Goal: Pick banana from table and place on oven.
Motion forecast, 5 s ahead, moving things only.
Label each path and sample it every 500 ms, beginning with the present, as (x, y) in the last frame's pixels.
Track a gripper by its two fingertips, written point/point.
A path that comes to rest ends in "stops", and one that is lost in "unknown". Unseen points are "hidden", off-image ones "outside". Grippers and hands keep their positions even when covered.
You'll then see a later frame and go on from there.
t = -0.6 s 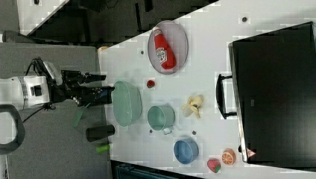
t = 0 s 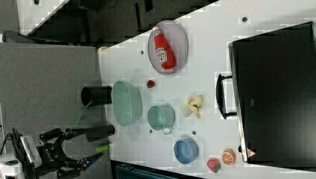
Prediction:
peeled toy banana: (193, 106) (193, 106) (193, 106) (193, 106) (192, 105) (191, 105) (174, 104) (142, 102) (111, 101) (133, 103) (203, 109)
black two-finger gripper: (89, 130)/(103, 153) (131, 111)/(143, 131) (157, 98)/(170, 115) (172, 89)/(185, 104) (179, 93)/(190, 105) (184, 99)/(192, 108) (170, 101)/(177, 108) (140, 99)/(148, 107) (110, 97)/(120, 106) (131, 100)/(142, 110) (201, 108)/(211, 118)

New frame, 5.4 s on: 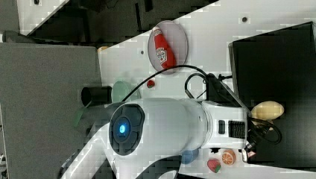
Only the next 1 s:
peeled toy banana: (264, 115) (271, 112) (277, 110)
black two-finger gripper: (262, 115)/(272, 125) (208, 109)/(221, 125) (154, 103)/(170, 126)

